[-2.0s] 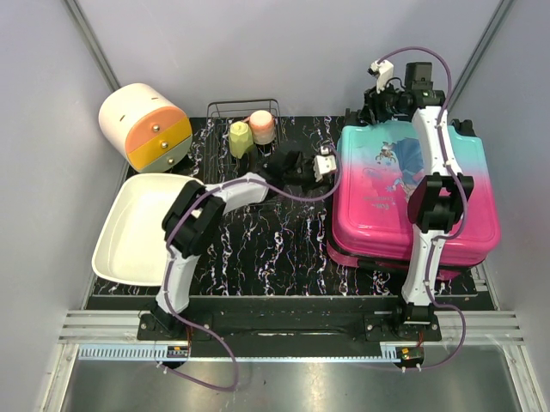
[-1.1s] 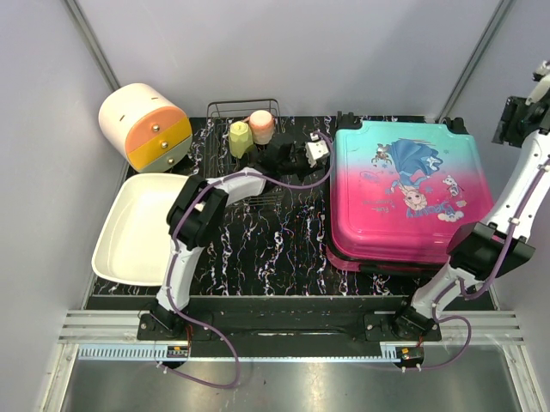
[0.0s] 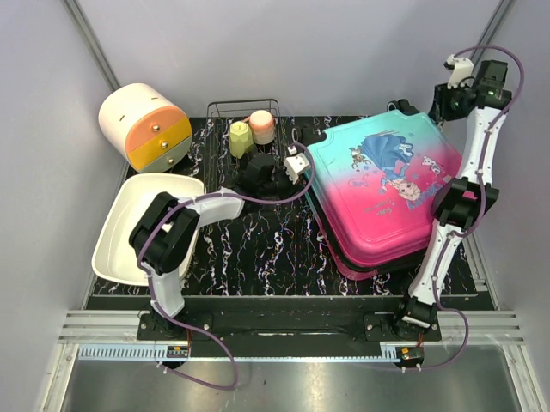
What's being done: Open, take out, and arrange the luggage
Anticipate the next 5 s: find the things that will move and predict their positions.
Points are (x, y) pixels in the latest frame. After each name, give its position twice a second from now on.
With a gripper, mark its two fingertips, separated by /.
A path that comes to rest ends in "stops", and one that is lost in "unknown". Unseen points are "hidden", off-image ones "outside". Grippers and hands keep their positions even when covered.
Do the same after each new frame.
pink and teal suitcase: (394, 191) (394, 191) (394, 191) (396, 183) (399, 171) (402, 160) stops
left gripper: (308, 183)/(307, 178) (307, 181)/(306, 176) (307, 182)/(307, 177) (317, 185)/(315, 180) (332, 191)/(330, 186) (345, 195)/(343, 190) (336, 190)/(334, 185) (325, 184)/(324, 179) (316, 180)/(314, 175) (314, 185)/(313, 180) (313, 190)/(311, 185)
right gripper: (432, 119)/(440, 123) (456, 117)/(472, 116) (448, 207)/(461, 208) (434, 229)/(446, 234) (415, 200)/(429, 210) (392, 178)/(408, 193) (368, 175)/(386, 189) (357, 157)/(376, 170) (345, 142)/(364, 155) (326, 151)/(345, 162) (308, 160)/(326, 169)

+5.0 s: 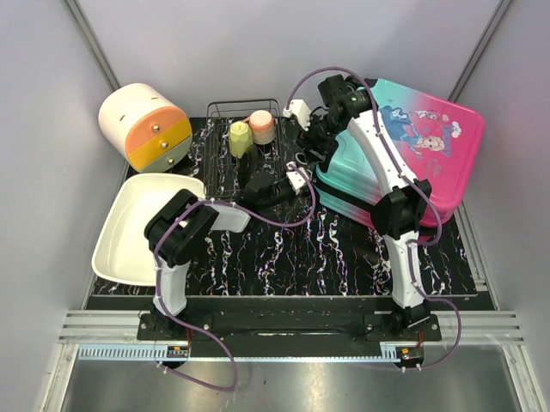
pink and teal suitcase: (399, 160) (402, 164) (406, 169) (410, 174) (412, 176) (401, 168) (397, 168) (393, 169) (392, 169) (391, 160) (389, 149)
left gripper: (313, 191)/(311, 185) (317, 187)/(316, 182) (322, 184)/(320, 179) (326, 180)/(325, 175) (323, 169)/(322, 163) (314, 174)/(312, 169) (314, 178)/(312, 173) (314, 187)/(312, 182) (314, 189)/(313, 184) (331, 191)/(329, 186) (351, 193)/(348, 188)
right gripper: (307, 161)/(325, 170) (316, 181)/(332, 188) (325, 201)/(339, 206) (334, 221)/(346, 224) (346, 233)/(359, 238) (356, 232)/(370, 239) (368, 217)/(384, 224) (430, 180)/(445, 186) (461, 218)/(470, 223) (457, 194)/(466, 201) (451, 170)/(462, 177)

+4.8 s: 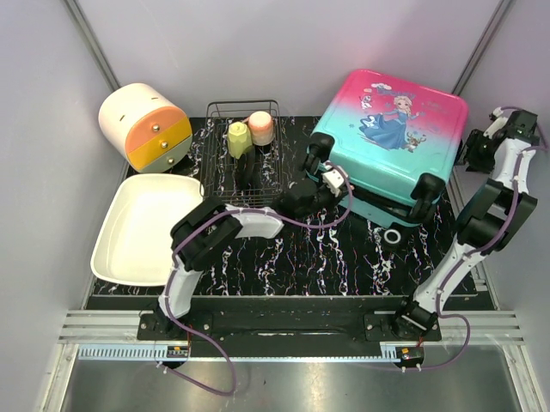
pink and teal suitcase: (389, 149) (389, 148) (389, 148) (388, 148) (388, 150) (391, 154) (401, 149) (404, 148) (407, 146) (403, 147) (402, 149)
left gripper: (351, 192)/(348, 187) (353, 193)/(349, 189) (353, 194)/(349, 190) (339, 191)/(335, 188) (318, 195)/(314, 190) (315, 195)/(312, 190) (320, 174)/(318, 169) (324, 159)/(322, 154) (329, 151)/(327, 145) (301, 136)/(313, 119) (301, 141)/(316, 129)
right gripper: (458, 163)/(468, 170) (436, 183)/(448, 193) (415, 199)/(429, 211) (413, 200)/(427, 212) (422, 203)/(434, 216) (437, 204)/(449, 219) (442, 203)/(453, 218) (443, 203)/(455, 217) (445, 202)/(456, 217) (440, 203)/(452, 216) (434, 179)/(450, 185)

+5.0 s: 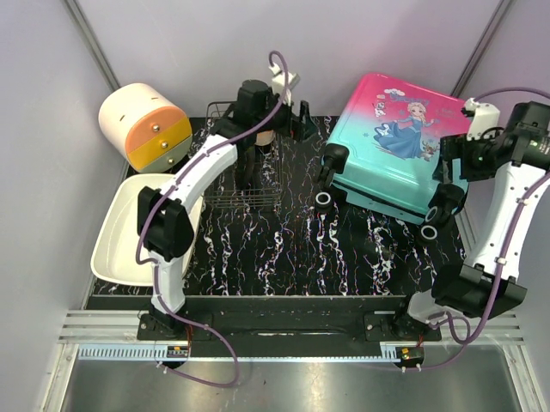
pink and teal suitcase: (402, 149) (402, 149) (399, 154) (396, 153) (396, 152) (395, 152) (389, 152) stops
left gripper: (301, 142)/(316, 130) (327, 185)/(339, 163) (311, 182)/(327, 159) (306, 168)/(323, 144) (304, 165)/(321, 140) (310, 196)/(330, 185) (308, 201)/(329, 192) (307, 203)/(330, 197) (305, 206)/(328, 201) (307, 202)/(327, 195) (302, 182)/(310, 158)
right gripper: (433, 178)/(449, 183) (459, 184)/(472, 186) (458, 190)/(471, 193) (459, 197)/(473, 201) (452, 204)/(466, 207) (433, 208)/(449, 213) (411, 204)/(428, 217) (451, 204)/(471, 216) (441, 207)/(459, 220) (422, 211)/(444, 220) (415, 214)/(431, 217)

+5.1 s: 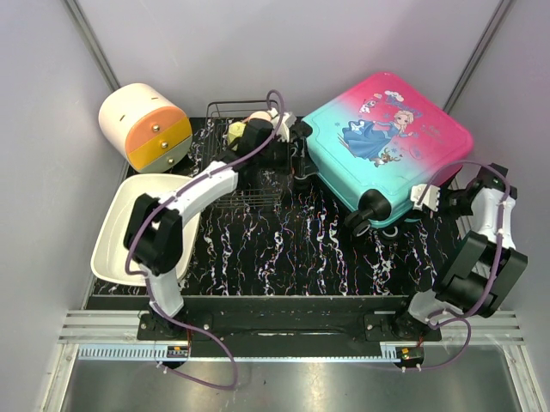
pink and teal suitcase: (388, 152) (392, 151) (399, 163) (401, 171) (399, 165) (396, 158) (396, 158) (396, 158) (392, 159) (379, 164) (368, 168)
left gripper: (301, 176)/(305, 148) (321, 166)/(340, 160) (325, 154)/(344, 148) (318, 158)/(338, 152) (276, 177)/(294, 170) (277, 183)/(293, 174) (310, 207)/(318, 195) (346, 228)/(361, 215) (346, 232)/(362, 217) (324, 223)/(337, 208) (297, 215)/(309, 199)
right gripper: (413, 215)/(427, 216) (385, 219)/(397, 222) (344, 225)/(355, 231) (331, 217)/(345, 225) (324, 198)/(338, 208) (317, 162)/(332, 175) (368, 149)/(386, 166) (420, 173)/(432, 186) (429, 183)/(441, 197) (428, 183)/(440, 203) (429, 155)/(442, 175)

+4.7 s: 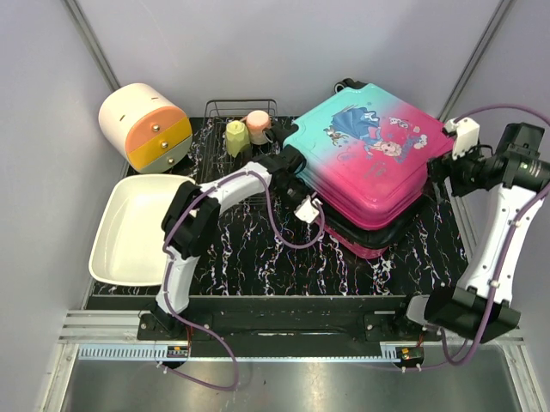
pink and teal suitcase: (370, 167) (367, 168) (366, 168) (380, 172) (391, 175) (392, 178) (393, 179) (393, 178) (395, 174) (399, 166) (406, 160)
left gripper: (308, 216)/(319, 200) (288, 213)/(301, 197) (277, 216)/(292, 195) (300, 211)/(314, 188) (316, 202)/(328, 181) (308, 192)/(319, 178) (306, 188)/(316, 177) (320, 184)/(327, 167) (345, 162)/(347, 131) (359, 151)/(361, 119) (349, 172)/(356, 149)
right gripper: (428, 179)/(439, 203) (431, 135)/(445, 150) (427, 109)/(444, 119) (438, 132)/(456, 141) (449, 149)/(467, 158) (447, 146)/(464, 159) (441, 151)/(459, 167) (427, 170)/(446, 187) (408, 185)/(428, 203) (401, 195)/(425, 138) (389, 174)/(422, 125)

